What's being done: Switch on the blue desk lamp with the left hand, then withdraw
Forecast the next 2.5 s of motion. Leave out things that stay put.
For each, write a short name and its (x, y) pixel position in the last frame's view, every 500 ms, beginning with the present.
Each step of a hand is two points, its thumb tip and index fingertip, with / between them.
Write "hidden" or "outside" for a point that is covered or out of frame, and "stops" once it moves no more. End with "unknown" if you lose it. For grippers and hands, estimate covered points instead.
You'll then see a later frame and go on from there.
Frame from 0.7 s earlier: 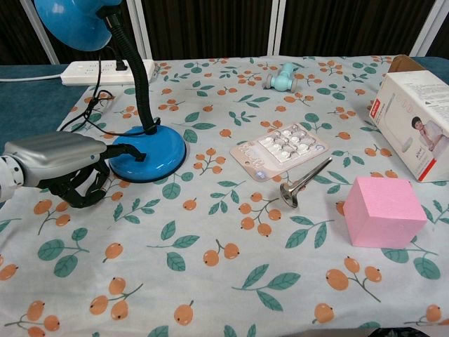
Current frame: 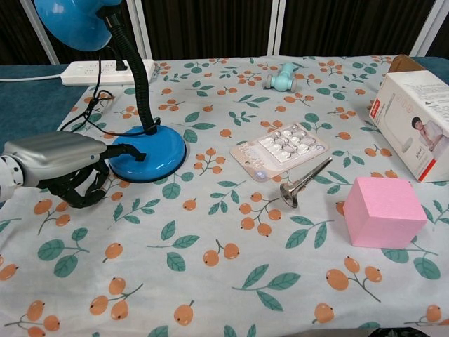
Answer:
left robot hand: (104, 192)/(142, 158) (103, 193)/(142, 159) (103, 194)/(141, 159) (87, 179)/(128, 132) (67, 159)/(110, 95) outside

